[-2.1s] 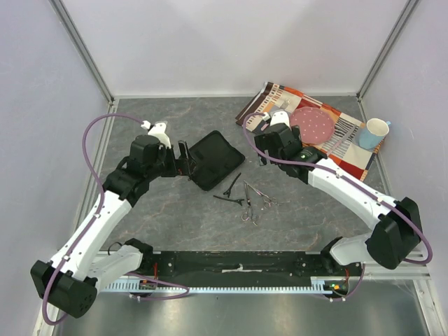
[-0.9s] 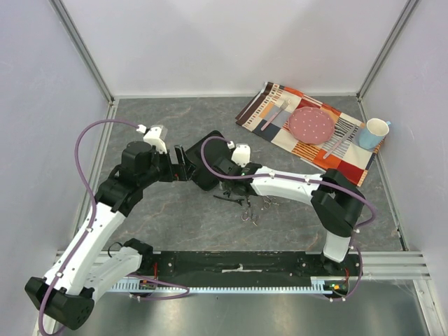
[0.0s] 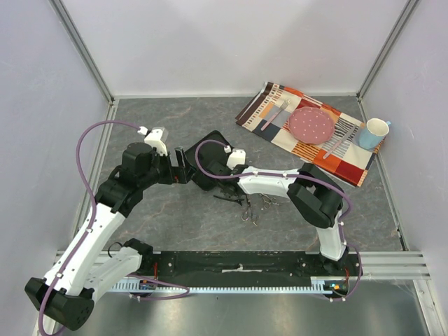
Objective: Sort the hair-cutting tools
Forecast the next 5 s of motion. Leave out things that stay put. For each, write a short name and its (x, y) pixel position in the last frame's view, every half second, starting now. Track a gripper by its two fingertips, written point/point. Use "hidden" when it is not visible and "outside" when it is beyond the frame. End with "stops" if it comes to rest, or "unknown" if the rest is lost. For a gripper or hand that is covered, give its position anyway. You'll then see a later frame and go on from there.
black zip case: (214, 160) (212, 159) (211, 158) (211, 160) (211, 160) (210, 158) (219, 156) (232, 155) (232, 161) (232, 164) (233, 165)
robot's left gripper: (173, 168)/(195, 169) (172, 169)/(194, 169) (169, 169)/(188, 164) (181, 178)/(194, 171) (178, 178)/(190, 171) (185, 167)/(188, 165) (195, 157)/(195, 157) (207, 149)/(207, 149) (208, 154)/(208, 154) stops
robot's right gripper: (229, 186)/(237, 187) (233, 183)/(233, 183) (247, 158)/(247, 158) (256, 149)/(256, 149) (253, 151)/(253, 151) (247, 154)/(247, 154) (249, 159)/(249, 159) (251, 152)/(251, 152) (249, 154)/(249, 154) (245, 160)/(245, 160) (239, 159)/(239, 159)

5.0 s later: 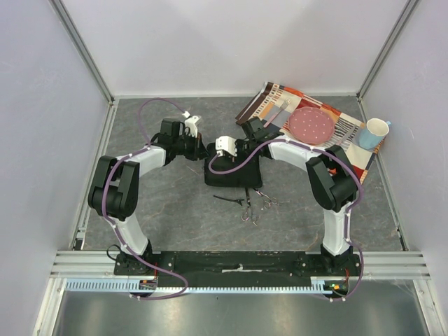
black zip case: (233, 165) (233, 165) (233, 166) (228, 158) (225, 155) stops
black hair clip: hidden hidden hidden (223, 148) (216, 151) (212, 152) stops
robot's left gripper: (210, 156)/(210, 156) (210, 156)/(210, 156) (211, 153)/(211, 153) (205, 151)/(205, 151) (199, 154)/(201, 153) (195, 171)/(199, 169) (196, 146)/(205, 145) (185, 126)/(193, 125) (194, 127)/(202, 128) stops
robot's right gripper: (238, 159)/(238, 159) (230, 158)/(230, 158) (230, 158)/(231, 152) (241, 146)/(254, 124) (239, 153)/(261, 142) (238, 164)/(263, 157) (225, 193)/(245, 178) (231, 206)/(239, 189) (233, 205)/(239, 191) (231, 206)/(234, 199) (232, 203)/(232, 203)

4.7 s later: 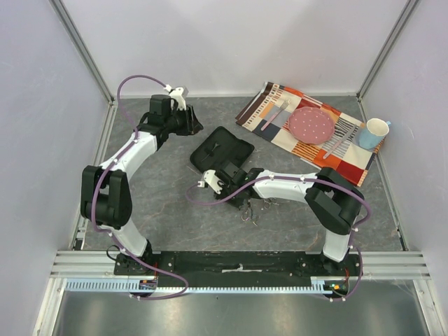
black zip case: (222, 155) (222, 155) (222, 155) (222, 155) (222, 155) (223, 156) (222, 159) (218, 164) (211, 170) (208, 174) (213, 176)
black hair clip: (211, 151) (211, 151) (211, 151) (211, 151) (212, 151) (212, 153) (211, 155) (207, 162) (200, 172) (197, 178) (202, 180)
black hair clip: hidden hidden hidden hidden hidden hidden hidden hidden hidden (215, 203) (220, 192)
robot's left gripper: (195, 127)/(202, 127) (198, 127)/(206, 128) (211, 129)/(217, 132) (212, 127)/(220, 131) (212, 122)/(223, 127) (217, 134)/(221, 135) (219, 138)/(219, 138) (198, 148)/(198, 148) (182, 162)/(182, 162) (185, 162)/(185, 162) (189, 162)/(189, 162)
robot's right gripper: (232, 204)/(232, 203) (234, 203)/(234, 203) (241, 189)/(241, 189) (246, 193)/(246, 193) (244, 196)/(244, 196) (244, 199)/(244, 199) (245, 201)/(245, 201) (236, 194)/(236, 194) (218, 201)/(218, 201) (215, 206)/(215, 206) (222, 194)/(222, 194)

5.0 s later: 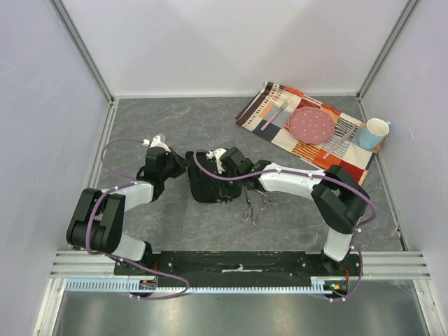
black zip case: (214, 176) (211, 178) (209, 180) (209, 180) (209, 181) (211, 184) (209, 185) (207, 185) (206, 186) stops
black hair clip: (202, 181) (200, 182) (198, 185) (198, 185) (198, 186) (199, 188) (197, 189) (195, 190) (194, 190) stops
black hair clip: (221, 191) (214, 193) (208, 190) (204, 190) (201, 190) (200, 192) (198, 193) (196, 194) (195, 195) stops
silver scissors: (249, 205) (249, 205) (249, 205) (249, 205) (249, 205) (249, 205) (249, 205) (249, 205) (249, 205) (251, 207) (242, 213)
robot's left gripper: (189, 162)/(189, 162) (188, 164)/(188, 164) (186, 167)/(186, 167) (185, 169)/(185, 169) (185, 168)/(185, 168) (185, 171)/(185, 171) (181, 170)/(181, 170) (181, 173)/(181, 173) (181, 173)/(181, 173) stops
robot's right gripper: (222, 194)/(222, 194) (212, 198)/(212, 198) (206, 197)/(206, 197) (201, 189)/(201, 189) (199, 188)/(206, 187) (214, 176)/(224, 173) (247, 196)/(260, 192) (247, 200)/(259, 198) (246, 200)/(249, 199) (249, 200)/(249, 200) (244, 204)/(244, 204)

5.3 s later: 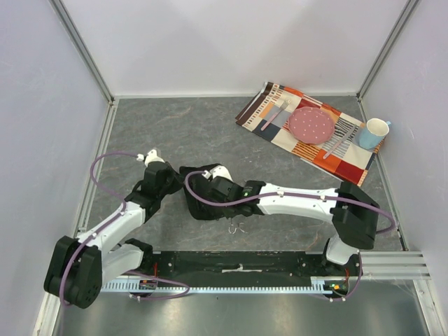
silver scissors: (233, 216) (230, 221) (225, 216) (218, 201) (219, 201) (219, 204) (217, 205) (216, 206) hidden hidden hidden
robot's right gripper: (229, 209)/(229, 209) (230, 218)/(230, 218) (225, 213)/(225, 213) (217, 195)/(217, 195) (214, 195)/(223, 190) (223, 208)/(231, 205) (222, 212)/(230, 210) (222, 215)/(230, 212) (224, 216)/(227, 215) (223, 212)/(225, 211) (218, 201)/(221, 200)

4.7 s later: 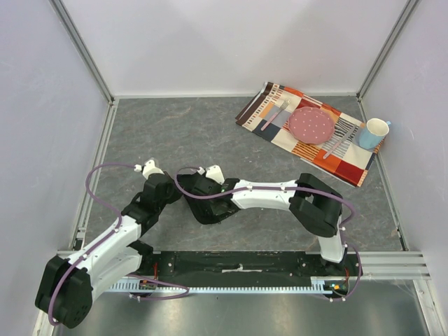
black zip case: (207, 196) (207, 195) (210, 196) (220, 193) (225, 179) (215, 173) stops
black hair clip: hidden hidden (199, 199) (208, 190) (215, 173) (205, 166) stops
black hair clip: hidden hidden (201, 203) (208, 195) (212, 178) (201, 170) stops
silver scissors: hidden hidden hidden (224, 193) (229, 182) (217, 176) stops
robot's left gripper: (182, 185)/(182, 185) (182, 186)/(182, 186) (186, 188)/(186, 188) (202, 173)/(202, 173) (223, 152)/(223, 152) (216, 143)/(218, 146) (191, 134)/(205, 138) (182, 156)/(197, 156) (173, 167)/(188, 164) (172, 183)/(187, 178) (179, 191)/(190, 185)
robot's right gripper: (221, 207)/(224, 206) (218, 200)/(220, 199) (218, 198)/(230, 193) (243, 194)/(258, 188) (253, 195)/(268, 189) (255, 194)/(270, 187) (252, 194)/(267, 187) (255, 194)/(265, 190) (259, 195)/(261, 195) (264, 197)/(264, 197) (268, 196)/(268, 196)

